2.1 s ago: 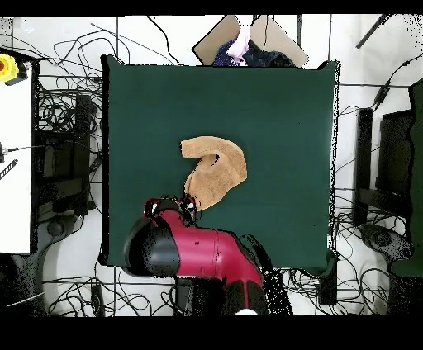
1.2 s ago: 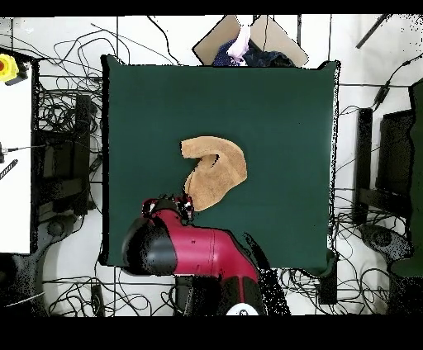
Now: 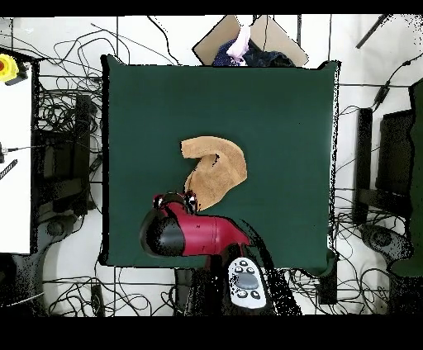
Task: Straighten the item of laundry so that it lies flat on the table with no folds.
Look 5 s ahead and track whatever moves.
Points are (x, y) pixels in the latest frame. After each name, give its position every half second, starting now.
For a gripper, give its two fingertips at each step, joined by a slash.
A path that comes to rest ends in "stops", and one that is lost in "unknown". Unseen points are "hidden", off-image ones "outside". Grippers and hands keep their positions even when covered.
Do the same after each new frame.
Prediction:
gripper: (175, 193)/(187, 192) (179, 195)/(191, 194) (183, 192)/(196, 191) (184, 193)/(196, 191) (185, 200)/(196, 199) (184, 202)/(196, 201) (186, 202)/(194, 201) (189, 202)/(189, 202) (189, 201)/(189, 201) (194, 193)/(194, 193) (196, 193)/(196, 193)

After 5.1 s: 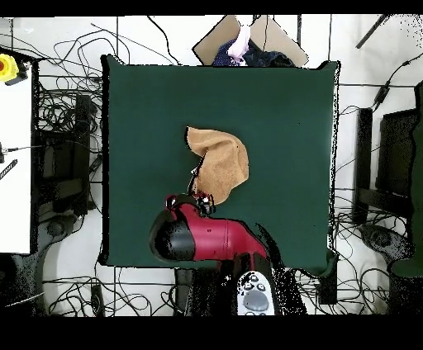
tan towel: (218, 166) (217, 165) (211, 168) (202, 171) (193, 172) (191, 172) (180, 186) (167, 204) (151, 220) (137, 232) (122, 243)
gripper: (198, 191)/(198, 191) (197, 193)/(197, 193) (189, 195)/(189, 195) (180, 197)/(180, 197) (174, 201)/(174, 201) (158, 210)/(158, 210) (144, 226)/(144, 226) (127, 243)/(127, 243) (110, 258)/(110, 258) (89, 271)/(89, 271) (80, 291)/(80, 291)

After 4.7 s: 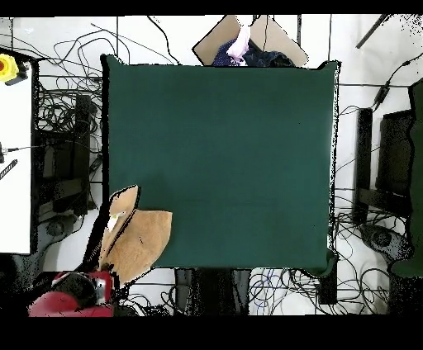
tan towel: (133, 237) (118, 246) (116, 268) (152, 205) (177, 190) (192, 180) (181, 173) (169, 182) (138, 209) (145, 207) (161, 201)
gripper: (102, 264)/(102, 264) (85, 276)/(85, 276) (83, 288)/(83, 288) (134, 234)/(134, 234) (179, 184)/(179, 184) (195, 170)/(195, 170) (171, 171)/(171, 171) (134, 199)/(134, 199) (109, 233)/(109, 233) (119, 231)/(119, 231) (139, 224)/(139, 224)

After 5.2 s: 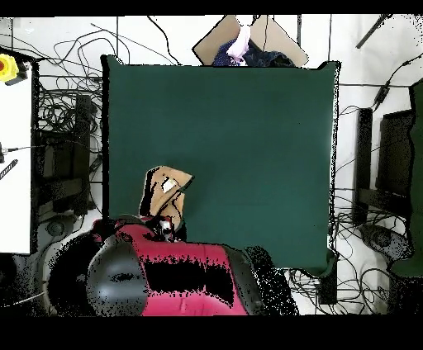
tan towel: (167, 199) (209, 177) (230, 155) (252, 142) (261, 134) (263, 133) (298, 143) (331, 152) (349, 163) (357, 170) (357, 172)
gripper: (161, 213)/(161, 213) (207, 186)/(207, 186) (248, 161)/(248, 161) (281, 139)/(281, 139) (285, 126)/(285, 126) (298, 129)/(298, 129) (343, 144)/(343, 144) (375, 158)/(375, 158) (393, 170)/(393, 170) (393, 180)/(393, 180) (396, 181)/(396, 181)

